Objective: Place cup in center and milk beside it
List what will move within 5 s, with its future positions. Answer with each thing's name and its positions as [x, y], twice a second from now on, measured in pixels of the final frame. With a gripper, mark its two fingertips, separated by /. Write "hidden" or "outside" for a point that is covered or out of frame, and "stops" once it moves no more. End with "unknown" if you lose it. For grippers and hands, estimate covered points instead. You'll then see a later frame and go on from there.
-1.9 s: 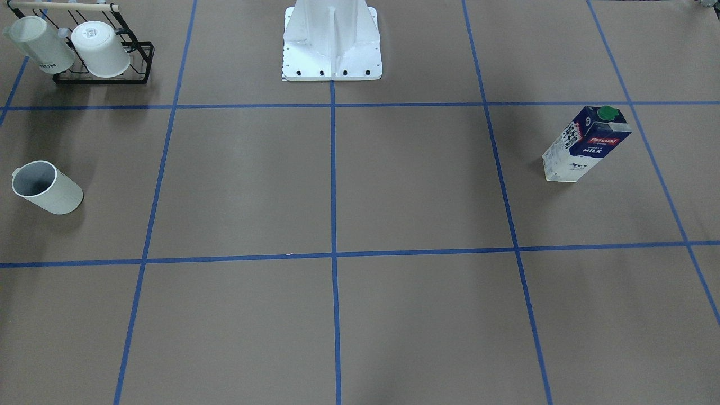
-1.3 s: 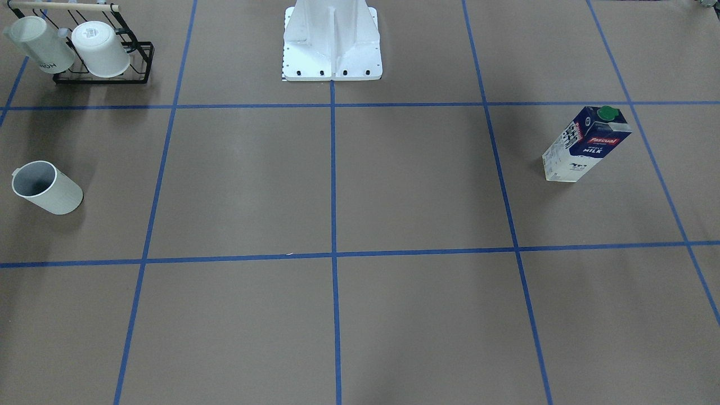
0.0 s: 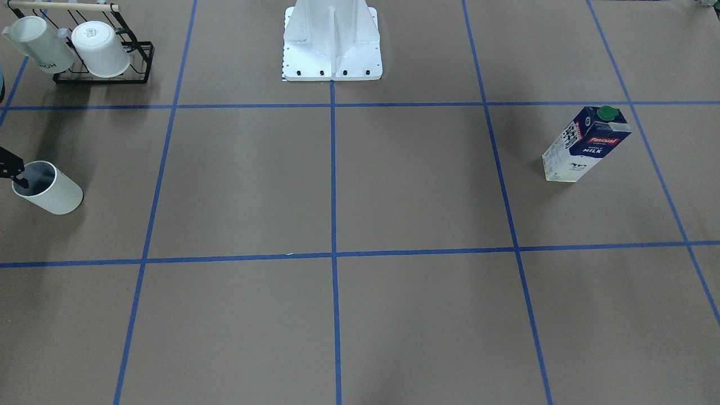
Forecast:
white cup with handle: [47, 188] [45, 191] [86, 189] [145, 188] [218, 191] [290, 193] [324, 194] [327, 192] stops
robot's left gripper: outside outside outside outside outside outside outside outside outside outside/[701, 174] [681, 144]/[670, 171]
robot's right gripper: [27, 186]/outside [27, 196]/[9, 205] [38, 197]/[36, 198] [160, 195]/[158, 196] [269, 187]/[267, 187] [301, 196]/[299, 197] [314, 194]/[312, 195] [323, 192]/[313, 195] [330, 169]/[291, 182] [272, 161]/[226, 173] [227, 171]/[179, 178]

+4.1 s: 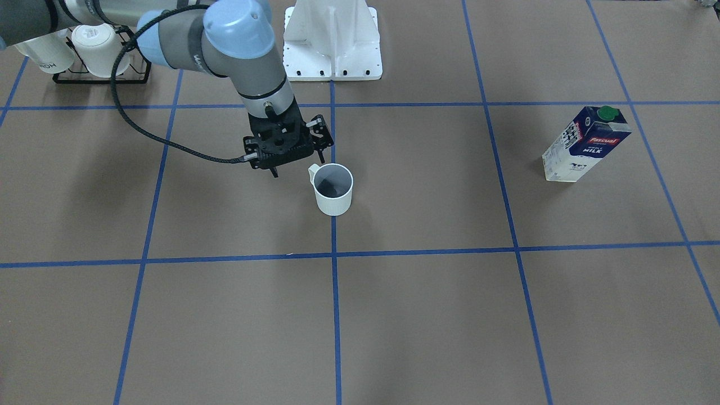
blue and white milk carton: [584, 144] [584, 144] [584, 144] [584, 144] [584, 144] [584, 144] [584, 144] [584, 144] [584, 144] [580, 144] [562, 147]
robot's left gripper: outside [714, 160]/[687, 178] [672, 138]/[665, 167] [642, 132]/[640, 163] [658, 115]/[650, 141] [670, 111]/[662, 137] [646, 114]/[644, 143] [629, 113]/[627, 143] [619, 112]/[617, 141] [609, 113]/[608, 139] [603, 113]/[601, 136]
robot's right gripper: [319, 163]/[276, 176] [254, 164]/[207, 174] [221, 172]/[174, 179] [210, 178]/[162, 183] [207, 179]/[159, 184] stops

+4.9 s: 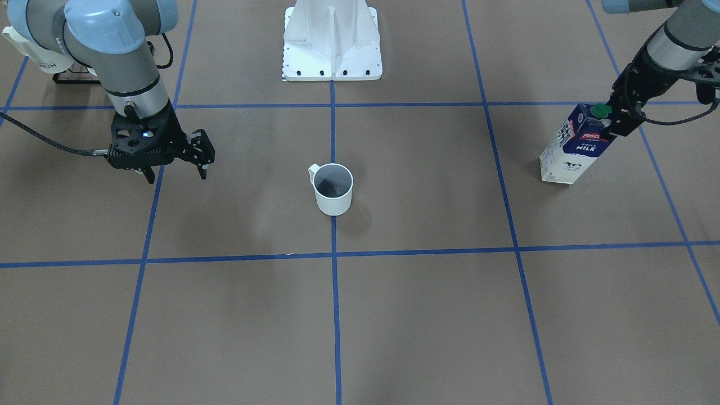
blue and white milk carton: [577, 144] [523, 155] [468, 165] [435, 172] [401, 179] [388, 181] [383, 181] [383, 183] [385, 185] stops
robot's left gripper: [606, 115]/[604, 138] [577, 119]/[574, 144] [497, 130]/[493, 159] [431, 141]/[427, 171] [415, 149]/[410, 179] [404, 149]/[397, 178] [402, 151]/[395, 179] [402, 152]/[395, 180] [404, 142]/[394, 179] [417, 129]/[407, 166] [496, 144]/[482, 179]
robot's right gripper: [204, 178]/[156, 182] [200, 177]/[152, 180] [157, 174]/[108, 178] [65, 170]/[10, 176] [39, 166]/outside [37, 165]/outside [37, 165]/outside [37, 166]/outside [38, 166]/outside [36, 167]/outside [16, 172]/outside

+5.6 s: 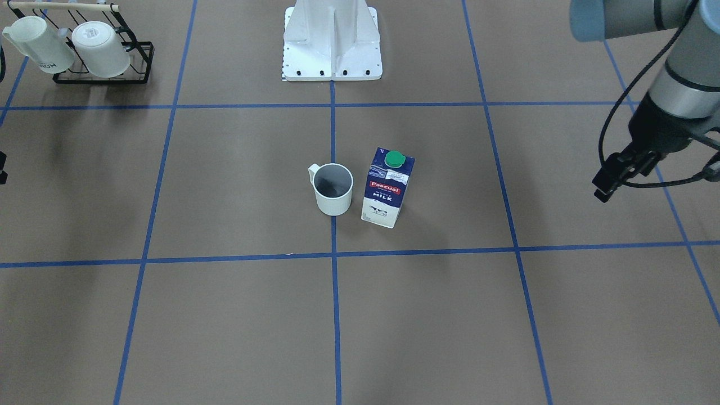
robot's left gripper: [640, 173]/[601, 197] outside/[691, 169] outside outside outside outside outside outside outside outside outside
robot's right gripper: [4, 181]/outside outside outside outside outside outside outside outside outside stops

